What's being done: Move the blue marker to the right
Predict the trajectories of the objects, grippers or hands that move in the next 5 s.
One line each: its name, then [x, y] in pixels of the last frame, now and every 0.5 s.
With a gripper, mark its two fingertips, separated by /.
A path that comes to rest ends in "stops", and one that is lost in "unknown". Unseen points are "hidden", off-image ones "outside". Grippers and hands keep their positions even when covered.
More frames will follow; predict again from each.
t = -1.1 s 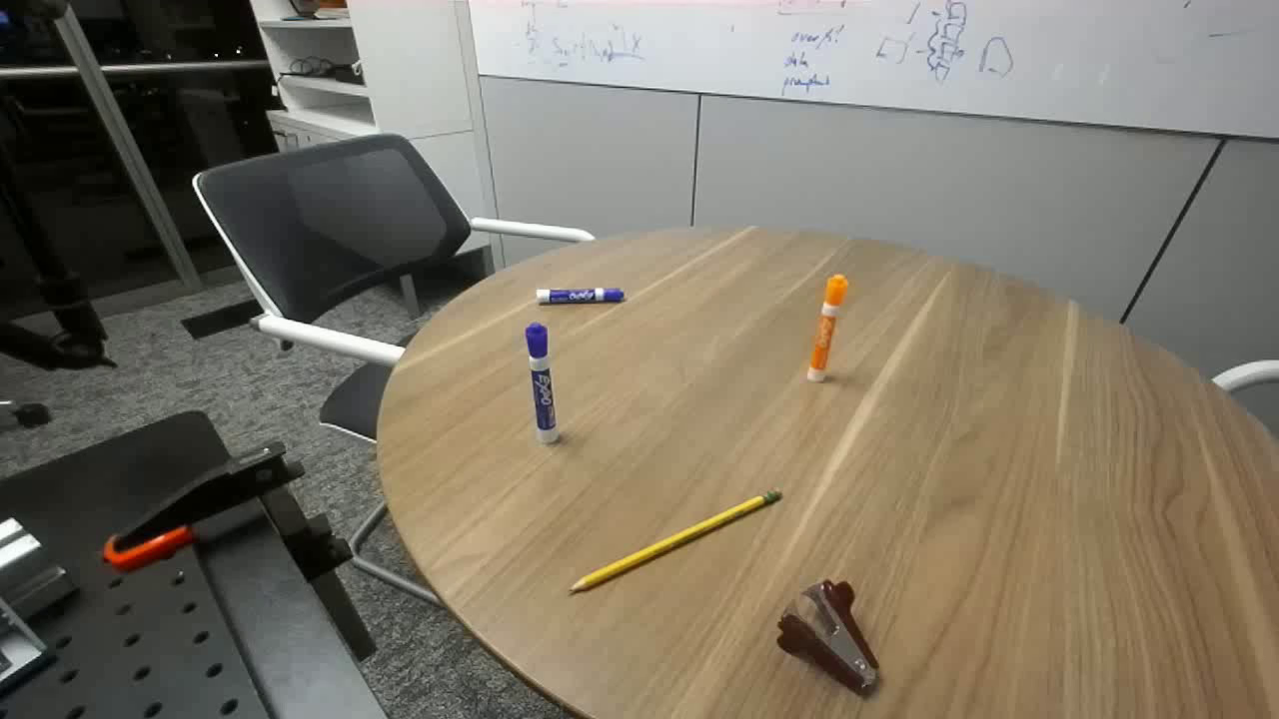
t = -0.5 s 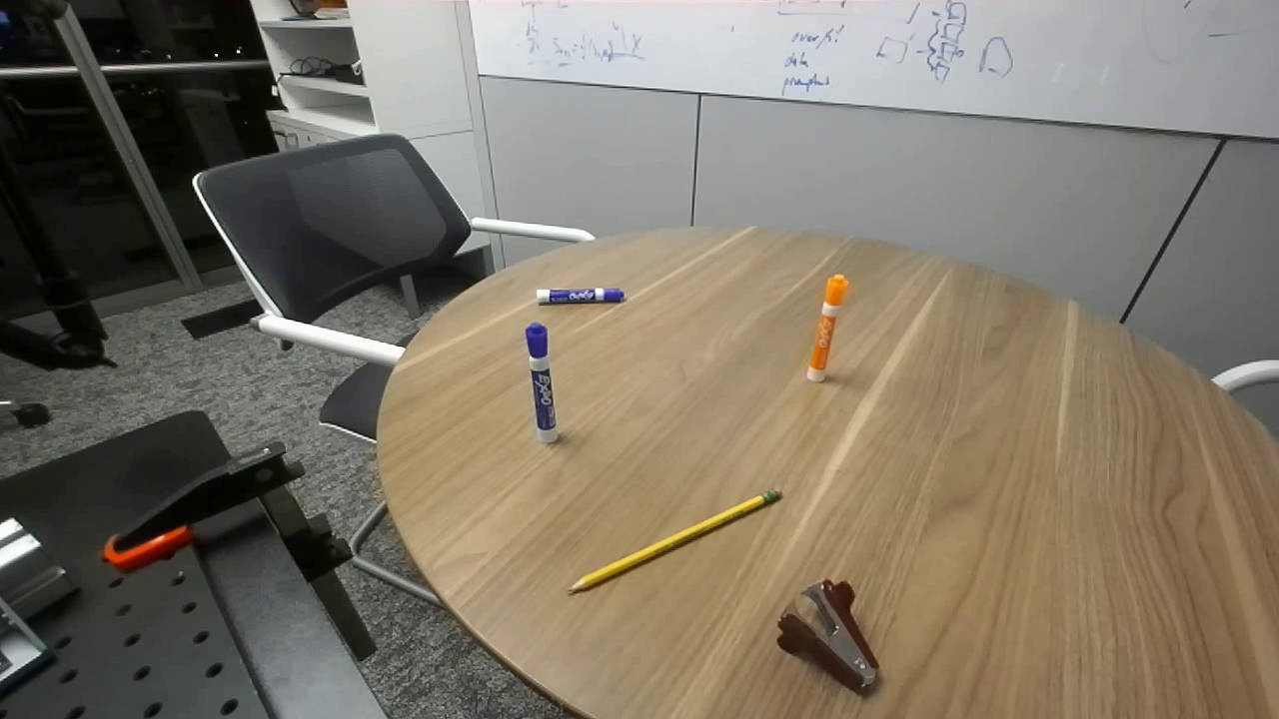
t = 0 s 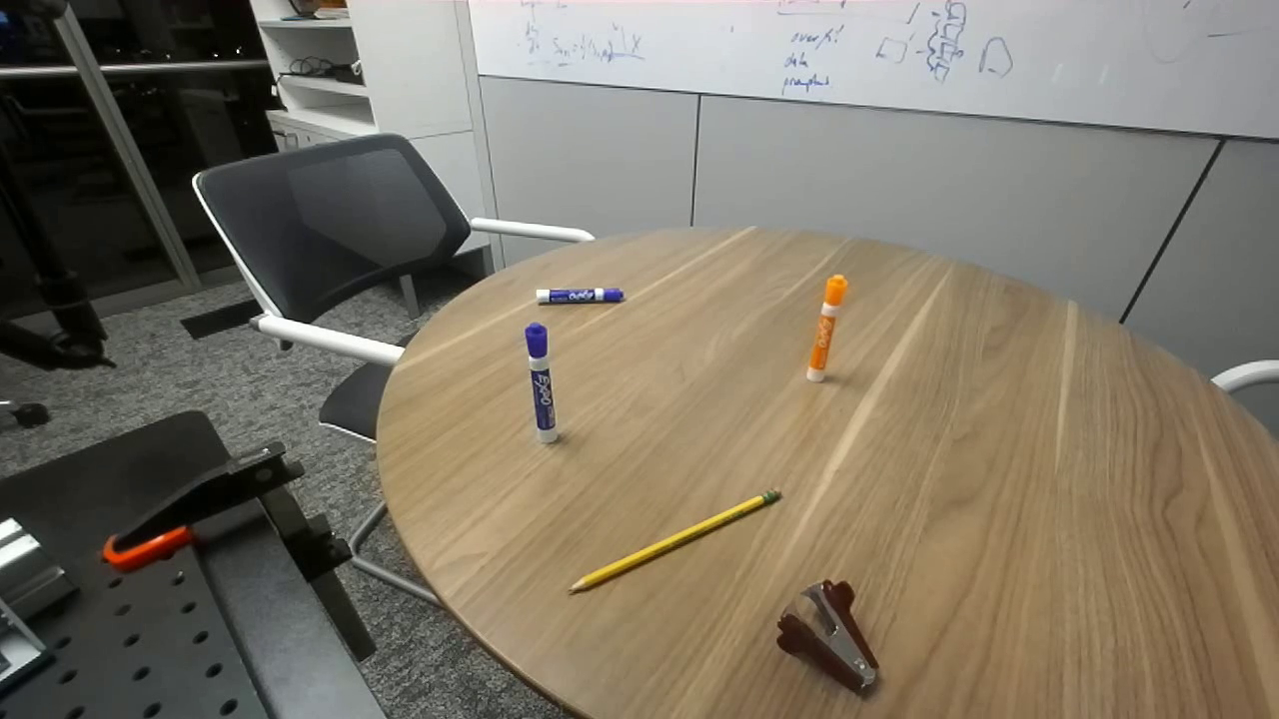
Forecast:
blue Expo marker: [542, 383] [542, 383] [542, 383] [542, 383] [542, 383] [542, 383] [540, 383] [612, 336] [849, 297] [1082, 395] [1145, 510]
gripper: outside [484, 201]/[385, 175] [576, 295]/[494, 269] [558, 337]/[486, 311] [543, 359]/[478, 332] [559, 367]/[509, 345] [550, 372]/[535, 365] [600, 322]/[587, 317] [869, 268]/[849, 260] [1124, 394]/[1092, 377] [1183, 510]/[1150, 488]

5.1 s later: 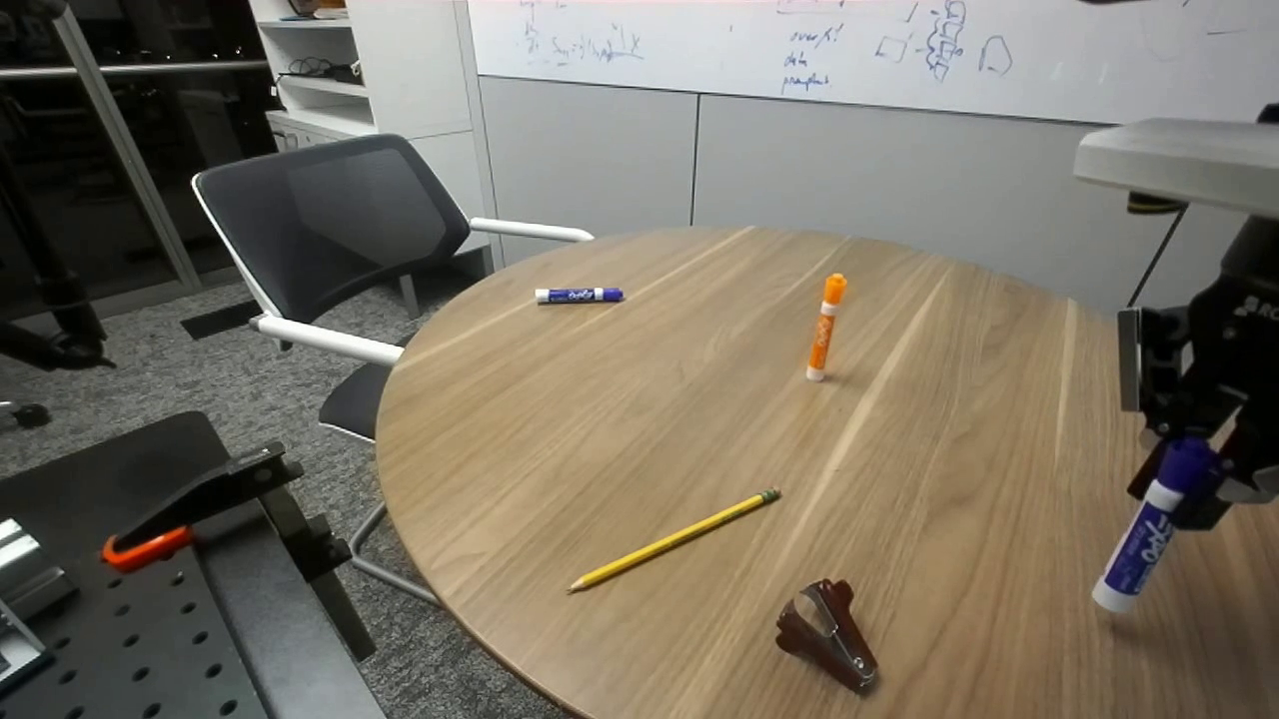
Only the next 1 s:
blue Expo marker: [1153, 525] [1143, 559] [1147, 564]
gripper: [1186, 526]/[1154, 504] [1175, 572]/[1143, 547] [1218, 586]/[1129, 519]

